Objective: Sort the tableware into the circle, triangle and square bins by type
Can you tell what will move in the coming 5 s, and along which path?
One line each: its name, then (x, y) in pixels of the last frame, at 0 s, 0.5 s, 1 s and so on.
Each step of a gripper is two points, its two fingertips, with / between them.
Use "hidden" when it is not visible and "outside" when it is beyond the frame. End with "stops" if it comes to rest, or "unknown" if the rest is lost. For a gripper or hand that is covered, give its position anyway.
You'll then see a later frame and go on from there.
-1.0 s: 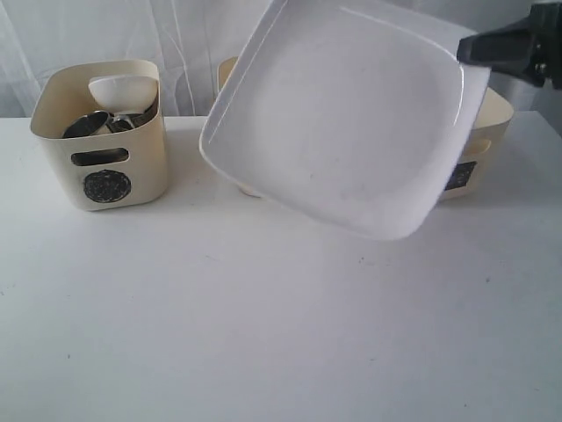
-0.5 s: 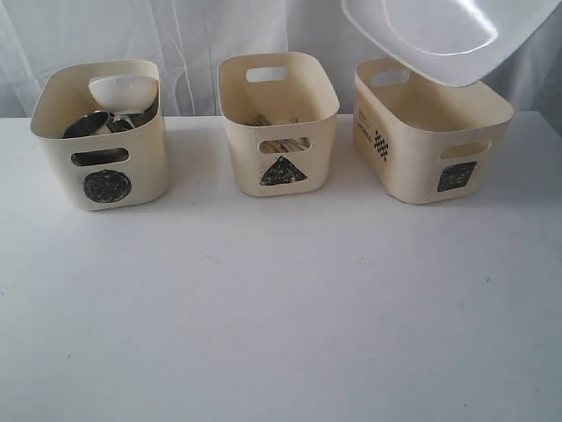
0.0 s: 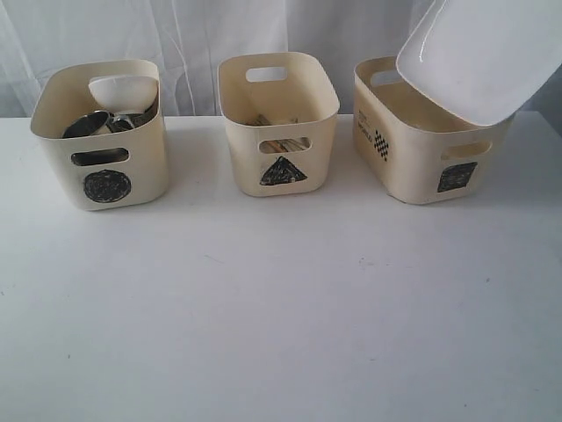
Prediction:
white square plate: (488, 39) (461, 74) (455, 97) stops
robot's right gripper: outside (515, 20)/(519, 20) (501, 3)/(517, 10) outside outside outside outside outside outside stops

